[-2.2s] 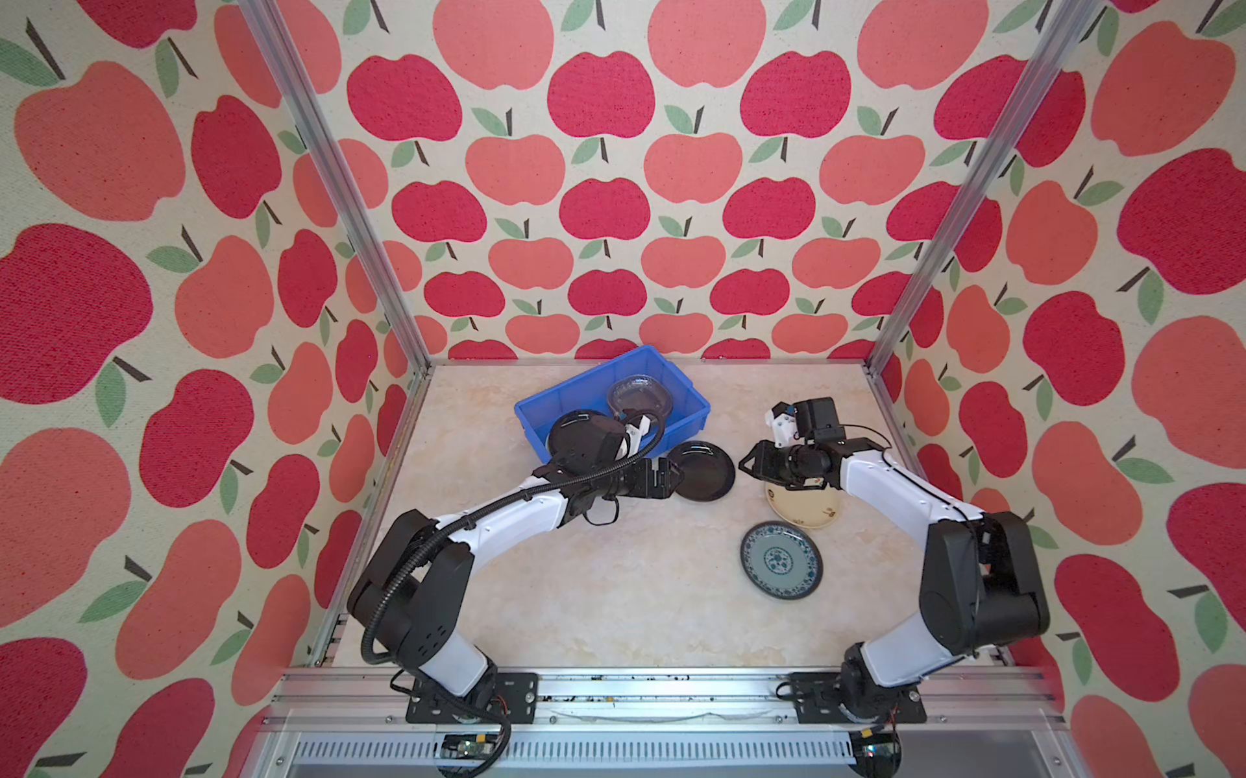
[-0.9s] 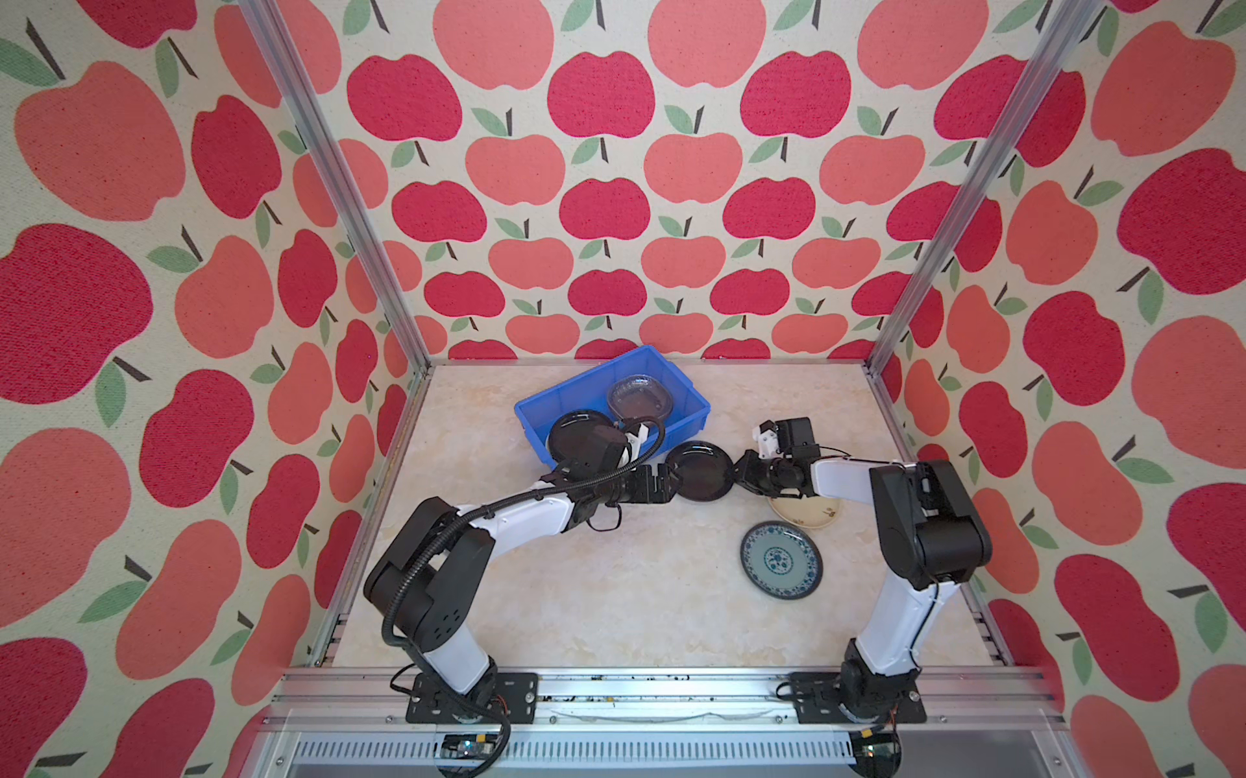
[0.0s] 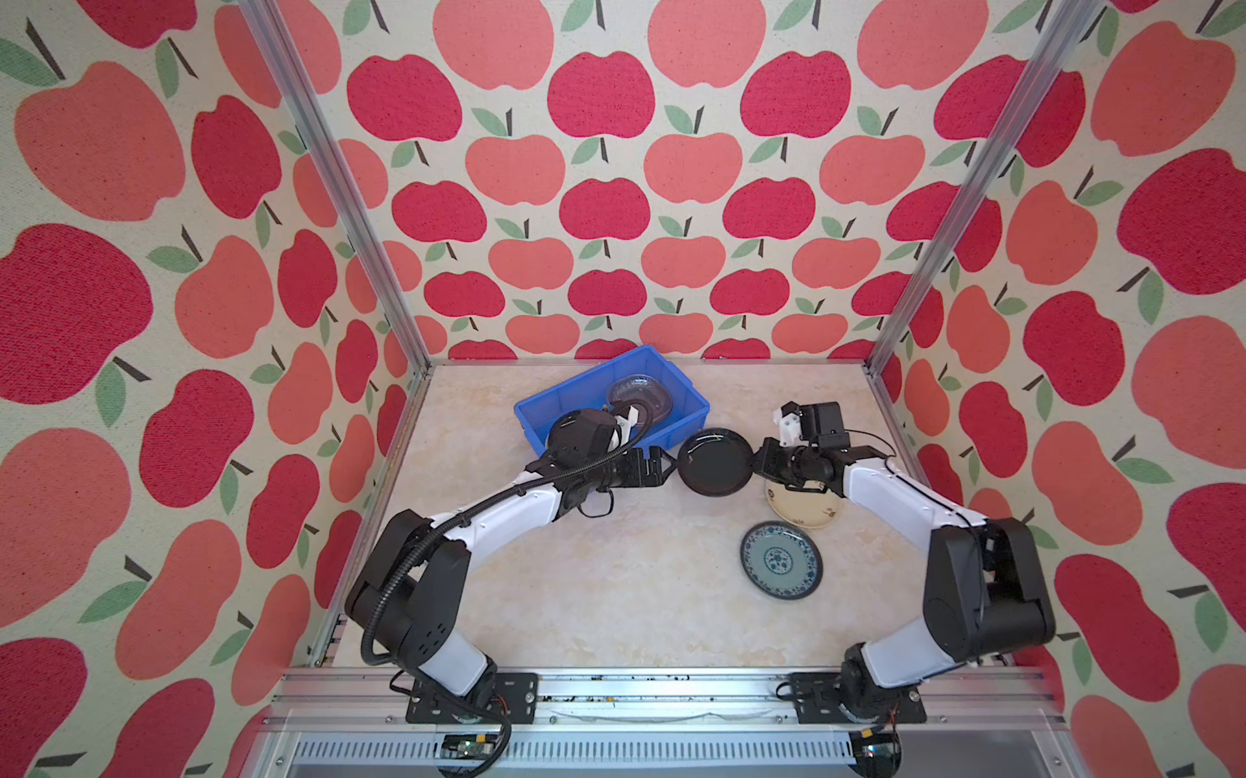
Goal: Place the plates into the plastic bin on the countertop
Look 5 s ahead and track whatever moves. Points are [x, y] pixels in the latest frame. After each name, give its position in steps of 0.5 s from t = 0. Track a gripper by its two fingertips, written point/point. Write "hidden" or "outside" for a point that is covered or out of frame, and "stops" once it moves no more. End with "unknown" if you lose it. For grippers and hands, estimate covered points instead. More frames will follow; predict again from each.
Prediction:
black plate: [714, 463] [681, 395] [614, 387] [588, 408] [582, 426] [582, 429] [582, 434] stops
robot's left gripper: [638, 465]/[676, 463] [563, 375]/[604, 361] [545, 422]/[586, 405] [538, 438]/[578, 420] [537, 441]/[576, 422] [538, 443]/[577, 424] [540, 448]/[579, 430] [545, 446]/[585, 429] [571, 435]/[614, 425] [636, 435]/[679, 437] [698, 445]/[734, 454]
robot's right gripper: [748, 462]/[750, 463] [716, 375]/[718, 375] [638, 372]/[640, 372] [616, 401]/[618, 401] [611, 415]/[612, 415] [609, 419]/[611, 419] [603, 423]/[612, 424] [601, 410]/[610, 411] [659, 398]/[669, 397] [753, 433]/[764, 436] [803, 470]/[813, 477]

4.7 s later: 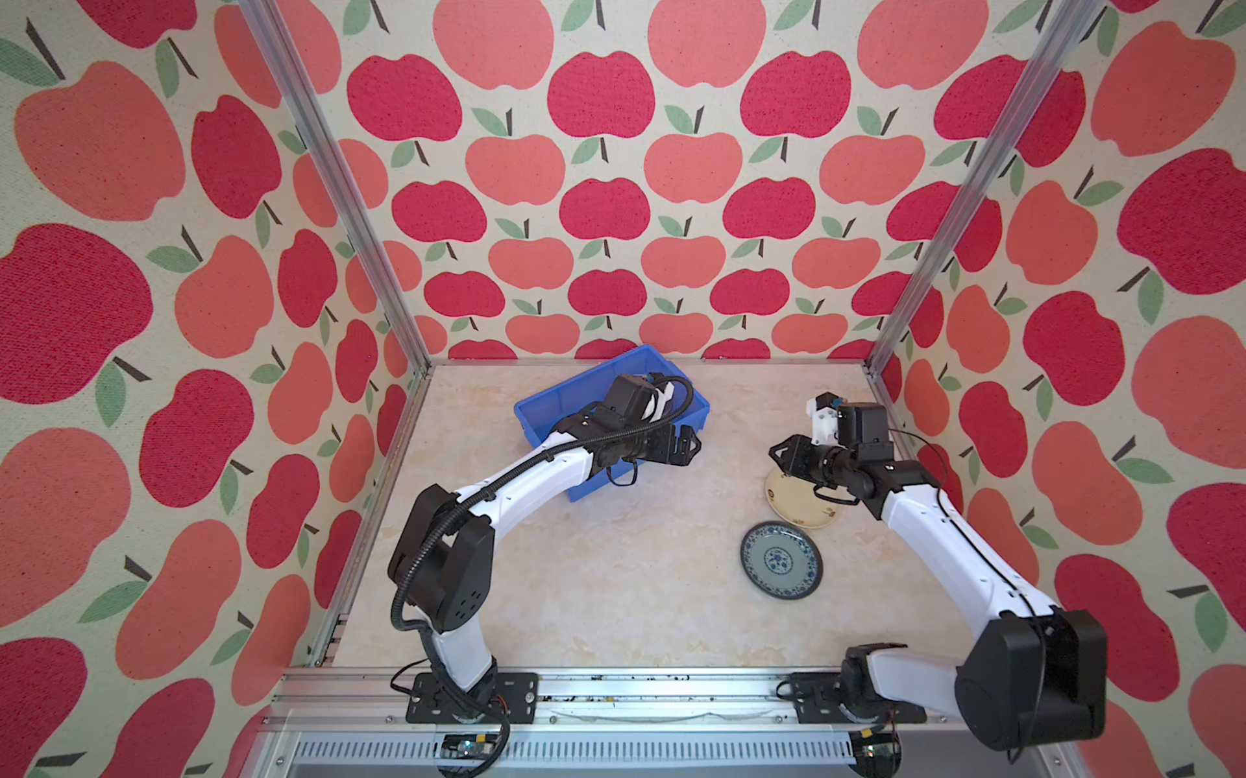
cream plate: [800, 496] [800, 496] [800, 496] [800, 496] [800, 496] [800, 496] [800, 496] [780, 470] [730, 385] [688, 385] [656, 379]
robot's left gripper: [658, 440]/[700, 446] [721, 449]/[750, 457] [738, 467]/[759, 471] [756, 480]/[775, 481] [766, 483]/[781, 483] [769, 482]/[781, 482] [771, 483]/[774, 483] [753, 460]/[755, 460] [696, 380]/[698, 380] [654, 389]/[656, 388] [619, 378]/[621, 377]
robot's right gripper: [771, 451]/[782, 455] [813, 473]/[823, 480] [817, 480]/[827, 488] [814, 484]/[823, 492] [811, 482]/[820, 489] [808, 483]/[817, 491] [806, 484]/[814, 491] [815, 432]/[823, 439] [812, 363]/[823, 369] [740, 364]/[752, 369] [688, 369]/[692, 371]

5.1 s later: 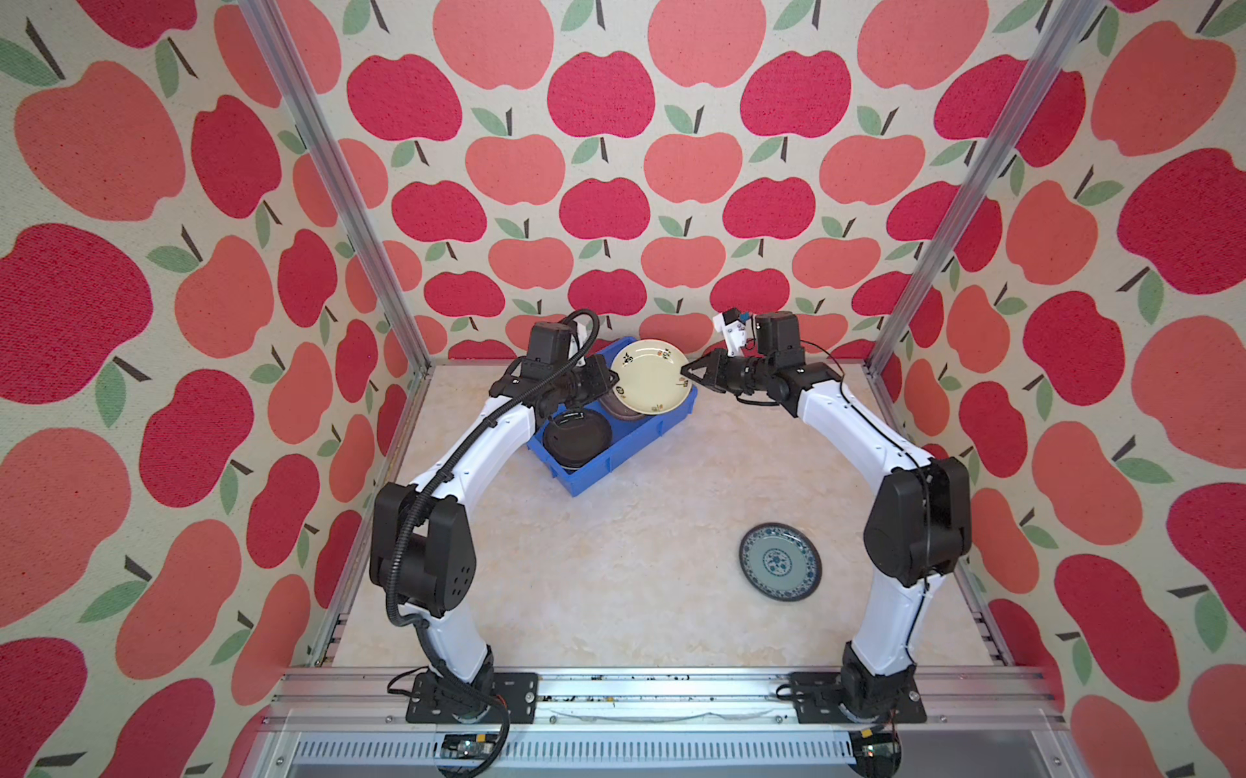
cream plate: [650, 377] [627, 364] [598, 393] [578, 418] [575, 422] [574, 426] stops
robot's left gripper: [615, 378]/[617, 377] [558, 394]/[592, 372] [521, 436]/[560, 414] [521, 457]/[560, 435] [525, 458]/[563, 436] [527, 460]/[565, 437] [531, 455]/[568, 434] [549, 455]/[586, 437] [616, 439]/[657, 438] [707, 488]/[723, 492] [732, 515]/[744, 518]
robot's right gripper: [682, 371]/[684, 371] [656, 358]/[658, 359] [625, 383]/[626, 383] [604, 406]/[605, 406] [601, 410]/[603, 410] [595, 413]/[600, 413] [597, 413]/[606, 414] [607, 390]/[619, 388] [695, 396]/[710, 395] [772, 488]/[785, 494] [795, 483]/[808, 490]

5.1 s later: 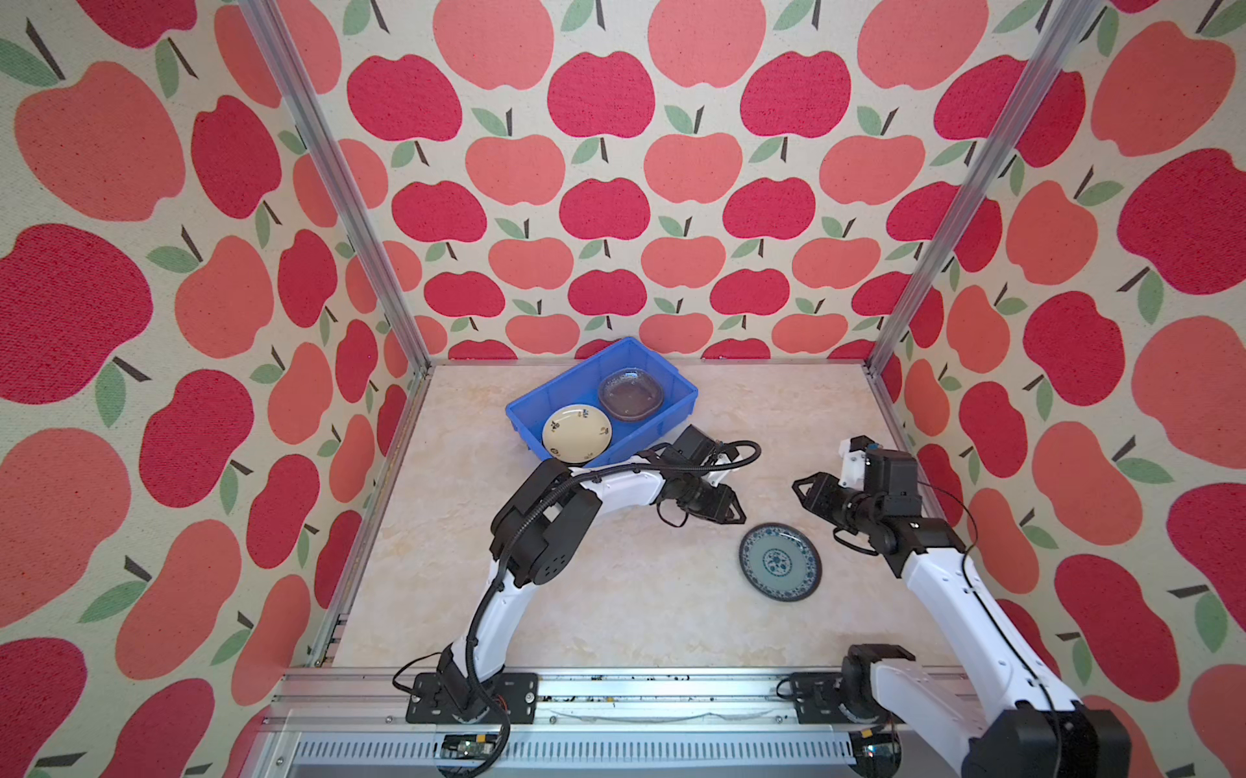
blue-green patterned plate: [781, 560] [780, 561] [779, 564] [746, 515] [706, 453] [689, 437] [679, 426] [635, 400] [600, 396] [588, 412] [576, 428]
robot's left gripper: [735, 518]/[746, 521] [741, 538]/[750, 541] [750, 540]/[751, 540] [722, 515]/[723, 515] [669, 432]/[671, 432] [650, 433]/[651, 433] [646, 432]/[648, 432] [593, 435]/[633, 426] [556, 436]/[598, 425] [554, 444]/[595, 433] [555, 449]/[595, 437]
robot's right gripper: [794, 485]/[807, 492] [792, 487]/[805, 494] [793, 488]/[805, 496] [788, 462]/[800, 470] [760, 434]/[774, 441] [721, 438]/[733, 443] [713, 435]/[714, 436] [662, 375]/[663, 375] [612, 404]/[613, 404] [602, 413]/[604, 413] [597, 416]/[607, 417]

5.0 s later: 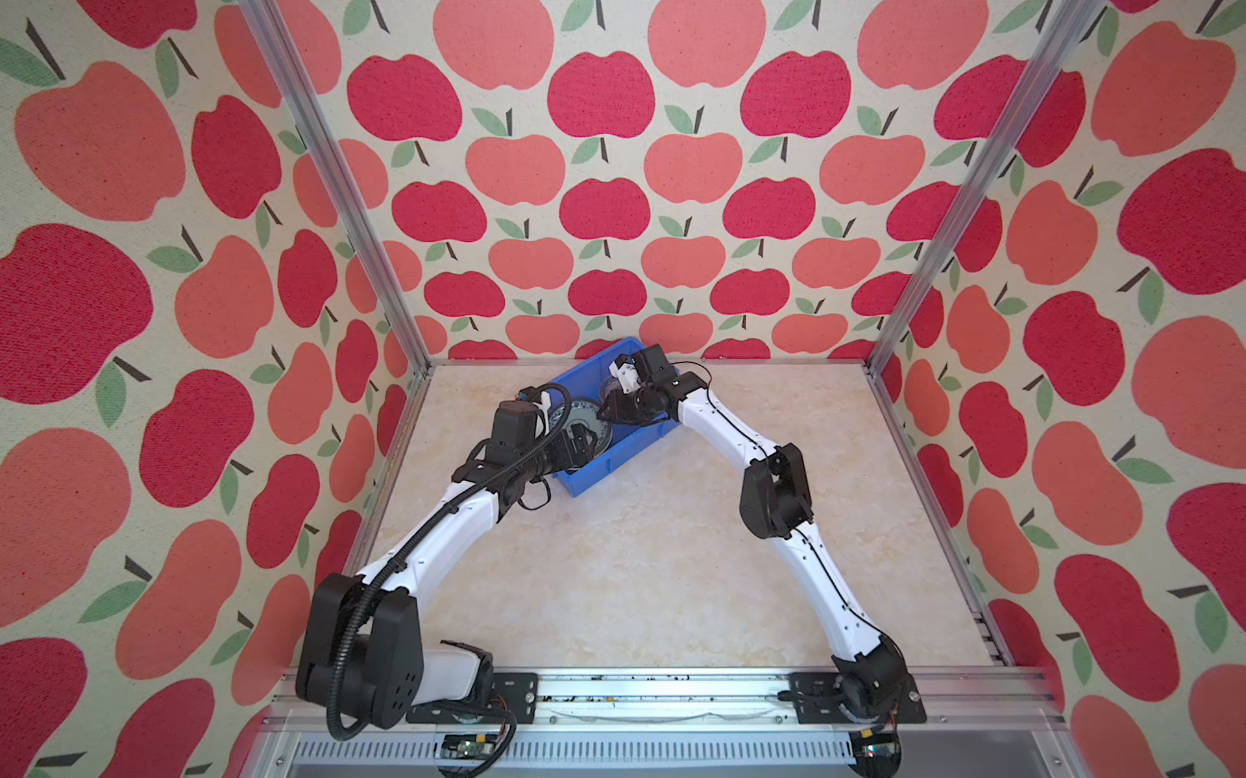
robot's left gripper: [555, 449]/[595, 437] [554, 447]/[593, 434] [550, 448]/[588, 434] [545, 450]/[582, 434] [542, 441]/[579, 425] [512, 431]/[560, 429] [441, 461]/[492, 450] [450, 485]/[497, 476] [451, 478]/[497, 469] stops
robot's right gripper: [597, 416]/[607, 417] [601, 408]/[610, 407] [598, 398]/[604, 398] [601, 414]/[604, 414] [601, 389]/[607, 388] [689, 406]/[720, 401] [785, 435]/[834, 441] [788, 450]/[836, 458] [802, 446]/[853, 446] [805, 474]/[854, 477] [798, 463]/[846, 463]

